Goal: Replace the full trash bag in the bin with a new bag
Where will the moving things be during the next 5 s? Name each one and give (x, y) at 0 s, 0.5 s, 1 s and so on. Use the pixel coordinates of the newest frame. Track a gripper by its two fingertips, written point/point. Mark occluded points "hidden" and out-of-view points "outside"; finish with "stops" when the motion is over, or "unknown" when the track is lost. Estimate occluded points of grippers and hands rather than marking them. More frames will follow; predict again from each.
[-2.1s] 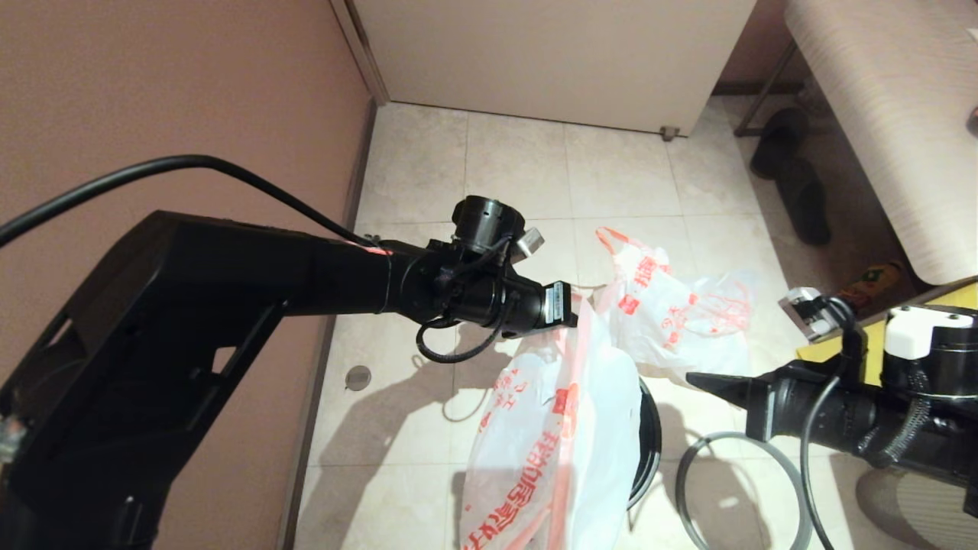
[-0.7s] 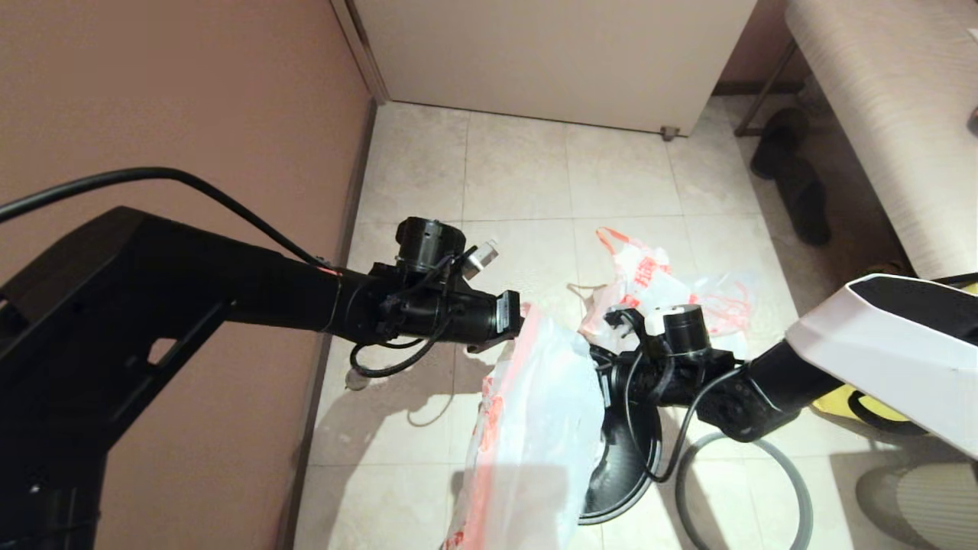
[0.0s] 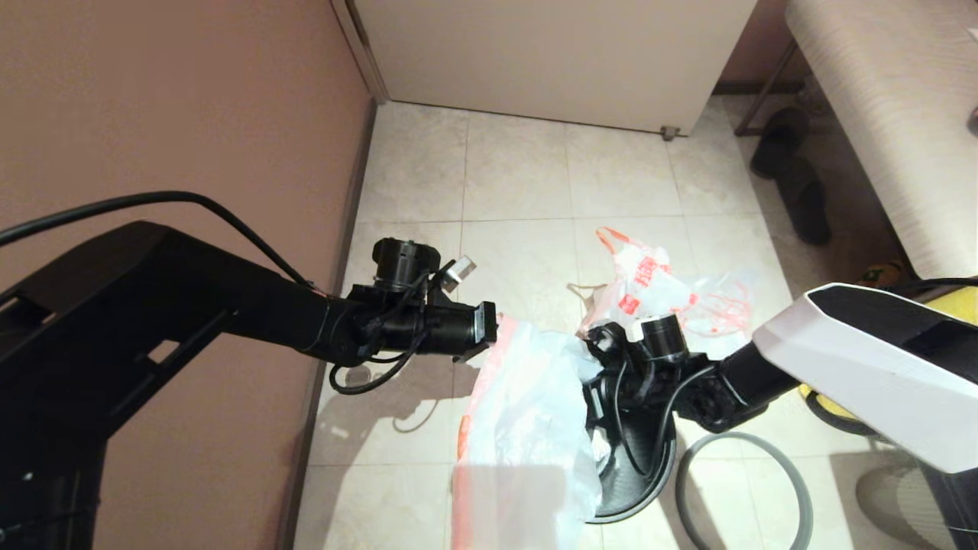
white plastic bag with red print: (529, 442) (530, 433) (564, 431) (605, 428) (627, 428) (635, 426) (631, 422) stops
robot's left gripper: (526, 338)/(527, 338) (553, 320)/(553, 320) (601, 284)/(602, 284) (611, 286)/(612, 286) (578, 266)/(579, 265) (571, 278)/(573, 278) (556, 290)/(599, 287) (531, 341)/(595, 343) (517, 392)/(592, 401) (528, 410)/(609, 421) (526, 423)/(607, 432)
robot's right gripper: (571, 387)/(572, 387) (629, 401)/(630, 400) (669, 348)/(670, 347) (699, 307)/(700, 307) (719, 298)/(720, 298) (724, 304)/(725, 304) (749, 314)/(751, 314) (774, 305)/(775, 305) (756, 419)/(757, 418) (762, 470)/(763, 469) outside/(762, 532)

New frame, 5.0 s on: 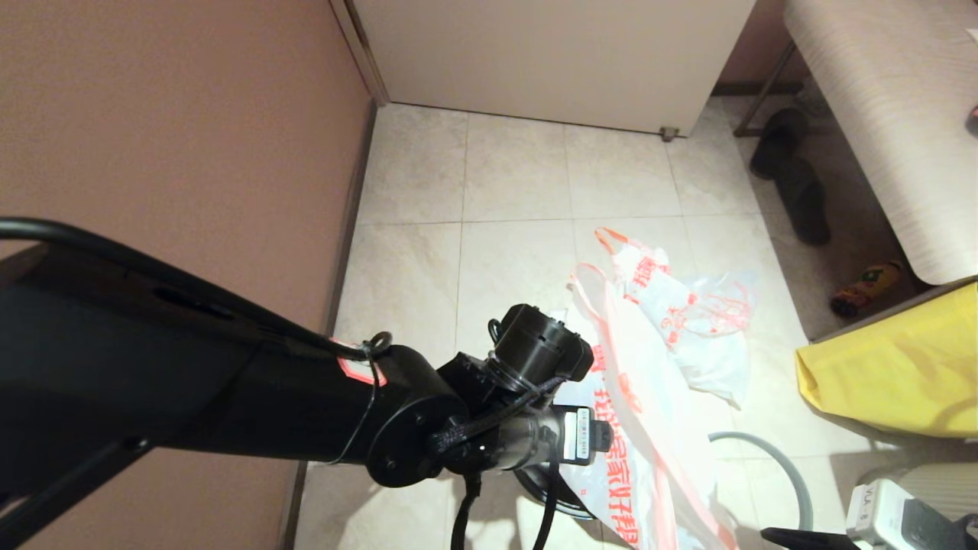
white plastic bag with red print: (627, 417) (627, 417) (624, 416) (621, 414) (617, 412) (603, 409) (609, 405) (611, 405) (612, 411) (612, 417) (613, 423)
robot's left gripper: (526, 423)/(607, 432) (492, 400)/(570, 401) (467, 380)/(545, 375) (472, 373)/(551, 368) (459, 364)/(540, 359) (490, 384)/(571, 375) (524, 380)/(596, 386) (532, 332)/(598, 333) (528, 298)/(591, 296) (529, 283)/(572, 286) (532, 323)/(533, 323)
robot's right gripper: outside/(762, 532) outside/(753, 528) outside/(733, 501) (687, 494)/(711, 459) (654, 428)/(655, 427) (621, 416)/(623, 415) (644, 404)/(645, 403) (648, 412)/(649, 410) (649, 413)/(649, 411) (651, 414)/(652, 412) (666, 435)/(667, 433)

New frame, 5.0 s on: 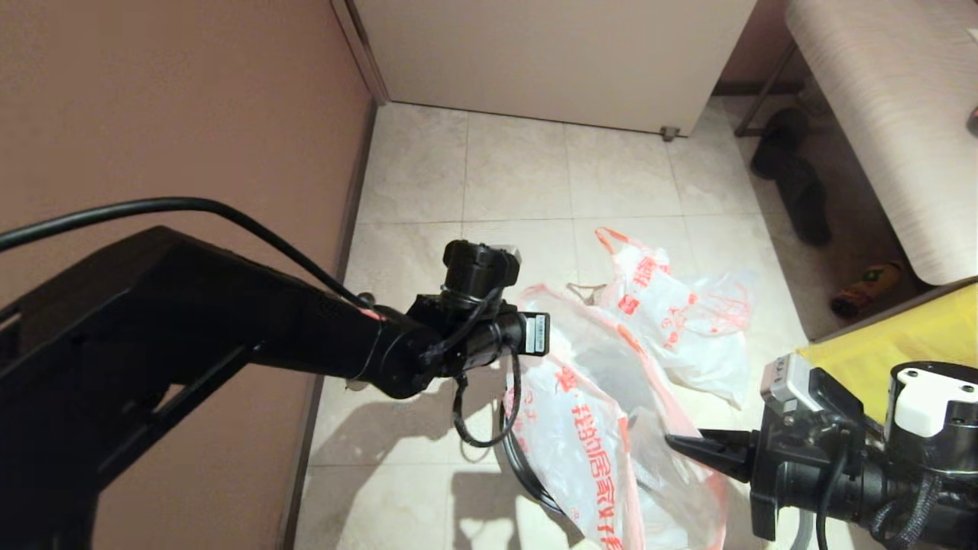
white plastic bag with red print: (613, 423) (631, 438) (636, 438) (642, 444) (645, 446) (636, 444) (623, 440) (619, 438) (617, 437) (610, 437) (597, 429)
robot's left gripper: (532, 323)/(533, 323) (503, 373)/(504, 374) (507, 387)/(508, 387) (519, 396)/(520, 396) (517, 386)/(518, 387) (519, 384)/(521, 385) (518, 376)/(519, 376) (512, 368)/(513, 368) (507, 365)/(508, 365) (506, 351)/(507, 351) (504, 351)/(504, 351)
robot's right gripper: (666, 435)/(667, 433) (707, 408)/(708, 407) (717, 392)/(718, 391) (718, 406)/(750, 378) (732, 477)/(759, 438) (645, 450)/(646, 449) (585, 421)/(586, 420) (570, 421)/(571, 420) (583, 442)/(584, 441) (591, 491)/(592, 489) (581, 453)/(582, 451)

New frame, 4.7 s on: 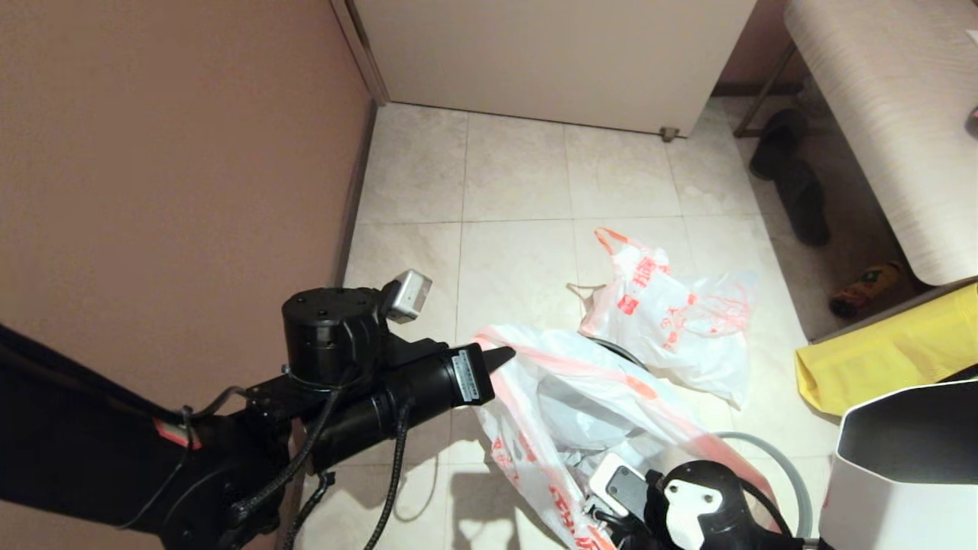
white plastic bag with red print: (607, 437) (592, 425) (559, 409) (554, 402) (581, 412) (582, 418) (579, 419) (573, 414) (576, 406) (589, 402) (588, 403)
robot's left gripper: (509, 348)/(510, 348) (499, 350)/(500, 350) (459, 350)/(460, 350) (464, 336)/(464, 336) (531, 362)/(532, 363) (536, 393)/(537, 393) (545, 398)/(546, 398) (550, 396)/(551, 397) (545, 393)/(547, 393) (532, 389)/(533, 389) (511, 378)/(512, 378)
robot's right gripper: (590, 498)/(591, 496) (580, 441)/(581, 440) (557, 434)/(557, 433) (564, 427)/(565, 426) (577, 420)/(578, 419) (582, 424)/(583, 423) (573, 423)/(573, 423) (565, 414)/(566, 414) (606, 419)/(607, 419) (662, 406)/(663, 405) (680, 428)/(682, 427)

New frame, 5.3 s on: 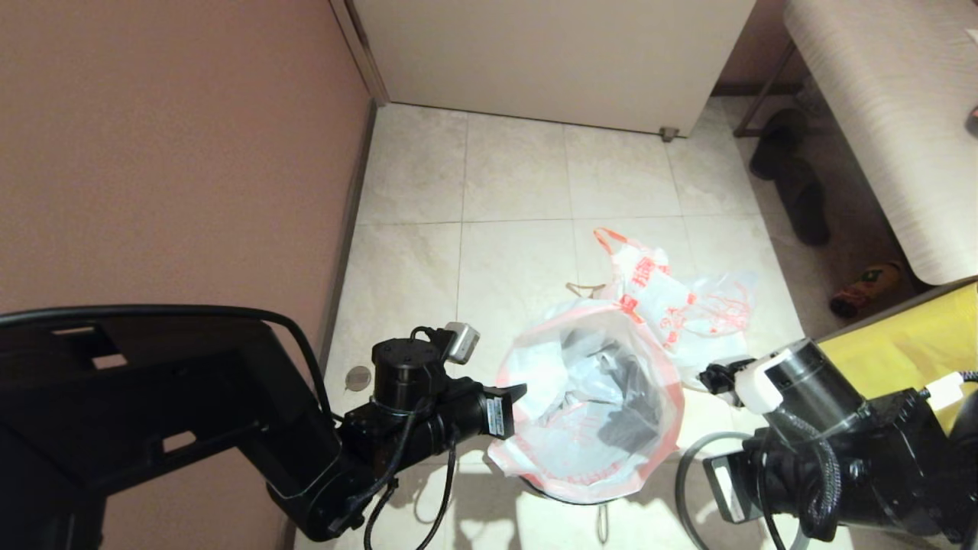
white plastic bag with red print: (588, 403) (588, 403) (588, 403) (593, 406) (598, 417) (584, 435) (572, 446) (571, 447) (573, 435) (561, 392) (541, 349)
black round trash bin: (582, 417) (582, 417) (582, 417) (582, 417) (582, 417) (582, 417) (582, 417) (582, 417) (582, 417) (573, 382) (554, 343)
robot's left gripper: (519, 384)/(520, 384) (527, 387)/(528, 387) (523, 392)/(524, 392) (521, 391)/(522, 391) (510, 396)/(511, 397) (487, 398)/(488, 398) (467, 414)/(468, 414) (462, 443)/(463, 443) (469, 402)/(474, 402) (452, 380)/(486, 385) (420, 369)/(464, 382)
robot's right gripper: (711, 467)/(720, 464) (672, 479)/(723, 467) (645, 437)/(687, 428) (684, 414)/(686, 413) (695, 442)/(696, 442) (691, 475)/(692, 475) (679, 457)/(680, 456) (680, 457)/(681, 457) (678, 445)/(684, 443) (636, 446)/(674, 434) (570, 396)/(618, 379)

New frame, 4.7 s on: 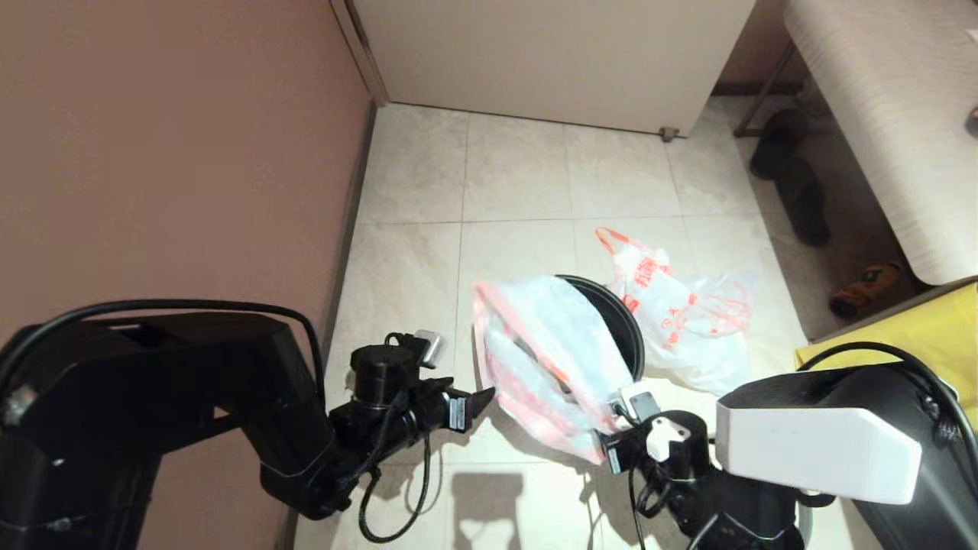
white plastic bag with red print: (550, 364) (533, 336) (530, 335) (524, 339) (521, 338) (520, 334) (520, 331) stops
black round trash bin: (565, 354) (545, 333) (536, 324) (536, 322) (535, 322) (532, 319) stops
robot's left gripper: (446, 379)/(486, 389) (411, 362)/(458, 375) (414, 338)/(463, 339) (425, 338)/(475, 335) (420, 351)/(472, 351) (418, 354)/(470, 354) (430, 340)/(469, 340) (452, 330)/(453, 330) (462, 352)/(463, 352) (461, 363)/(462, 363) (460, 361)/(461, 361)
robot's right gripper: (601, 425)/(645, 410) (562, 389)/(612, 371) (558, 421)/(609, 388) (553, 461)/(601, 415) (541, 449)/(593, 408) (533, 432)/(589, 390) (539, 411)/(588, 378) (564, 379)/(565, 378) stops

